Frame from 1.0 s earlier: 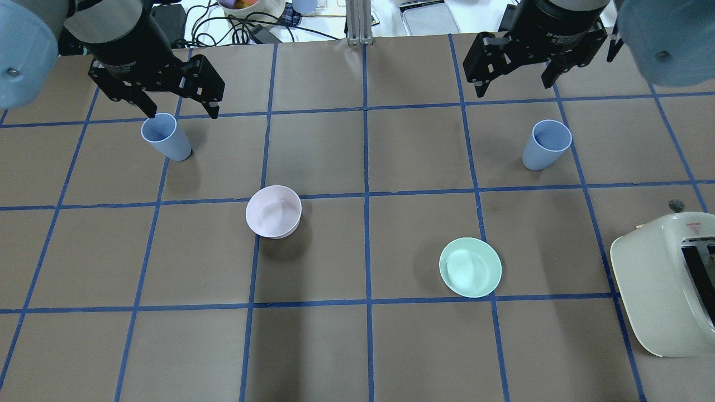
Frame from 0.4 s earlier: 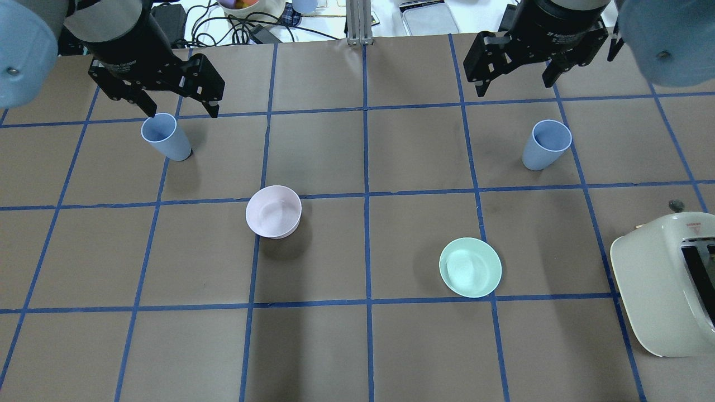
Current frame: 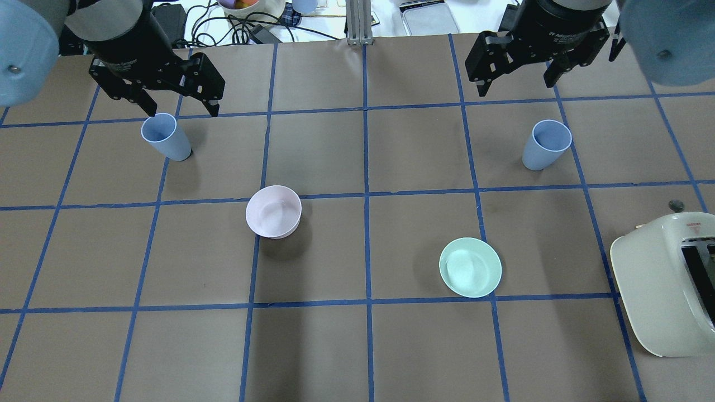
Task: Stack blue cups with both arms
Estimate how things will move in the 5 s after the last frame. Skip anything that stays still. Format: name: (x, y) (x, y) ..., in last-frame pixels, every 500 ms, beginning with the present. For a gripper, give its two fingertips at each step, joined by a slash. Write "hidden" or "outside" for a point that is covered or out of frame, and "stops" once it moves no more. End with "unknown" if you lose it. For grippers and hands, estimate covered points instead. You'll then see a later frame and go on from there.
blue cup: (166, 136) (166, 136) (166, 136) (166, 136) (166, 136) (168, 135) (183, 128) (261, 117) (303, 135) (345, 152) (367, 161)
blue cup: (547, 145) (547, 145) (547, 145) (547, 145) (547, 145) (547, 145) (547, 145) (547, 145) (543, 135) (538, 124) (506, 120)
robot's left gripper: (157, 112)/(214, 112) (156, 112)/(212, 111) (143, 114)/(194, 113) (153, 115)/(194, 118) (160, 123)/(195, 127) (165, 131)/(184, 132) (190, 117)/(192, 117) (274, 106)/(276, 106) (369, 131)/(370, 131) (375, 150)/(380, 150) (351, 136)/(379, 135)
robot's right gripper: (483, 91)/(544, 84) (492, 89)/(553, 83) (493, 91)/(552, 86) (526, 90)/(579, 87) (534, 98)/(579, 94) (543, 115)/(585, 110) (547, 135)/(587, 132) (548, 142)/(582, 139) (561, 143)/(563, 143) (562, 129)/(564, 129) (540, 108)/(543, 108)

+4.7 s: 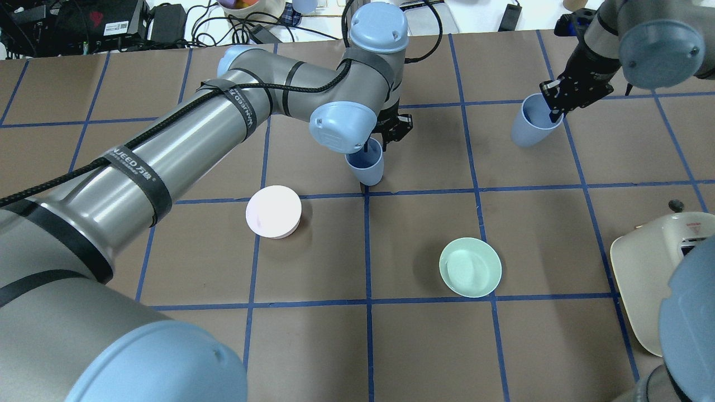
blue cup: (536, 119) (480, 120) (423, 120) (382, 127) (366, 132) (366, 135) (367, 141) (369, 146) stops
robot's left gripper: (369, 147)/(379, 147) (325, 127)/(371, 126) (241, 124)/(300, 123) (197, 135)/(256, 132) (189, 134)/(249, 130) stops
robot's right gripper: (554, 120)/(556, 119) (520, 102)/(523, 102) (445, 118)/(447, 118) (397, 128)/(399, 128) (385, 134)/(388, 135) (385, 137)/(388, 138) (386, 142)/(388, 142) (379, 137)/(396, 140) (375, 87)/(423, 93) (446, 74)/(501, 65) (469, 111)/(525, 98)

